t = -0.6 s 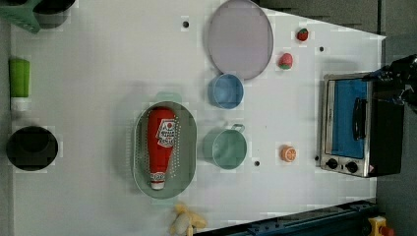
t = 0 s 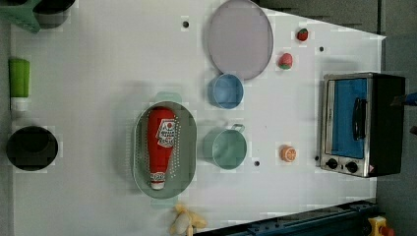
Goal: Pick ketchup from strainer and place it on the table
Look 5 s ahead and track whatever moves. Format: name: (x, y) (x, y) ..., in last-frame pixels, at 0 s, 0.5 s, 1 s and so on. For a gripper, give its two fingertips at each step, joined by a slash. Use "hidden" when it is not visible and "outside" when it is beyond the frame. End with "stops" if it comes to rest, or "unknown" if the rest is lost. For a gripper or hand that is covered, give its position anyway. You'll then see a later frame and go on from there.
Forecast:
red ketchup bottle: (161, 145) (161, 145) (161, 145) (161, 145) (161, 145) (161, 145) (161, 145) (172, 143) (192, 140) (251, 110) (321, 92)
black robot gripper: (392, 102)/(410, 130) (306, 125)/(328, 144) (219, 148)/(245, 158) (167, 159)/(194, 163) (153, 154)/(181, 156) (150, 143)/(178, 145) (147, 140)/(172, 141) (159, 135)/(183, 138) (178, 129)/(203, 134) (237, 99)/(262, 103) (309, 80)/(334, 84)

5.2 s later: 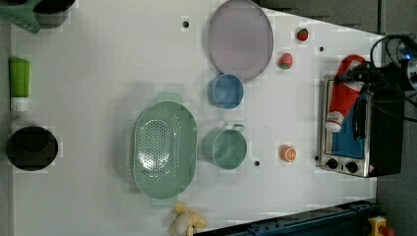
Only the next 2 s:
red ketchup bottle: (345, 91) (337, 100) (312, 111) (287, 121) (267, 130)
black robot gripper: (334, 79)/(359, 83) (327, 90)/(349, 94) (310, 94)/(333, 99) (294, 99)/(316, 104) (280, 103)/(302, 109)

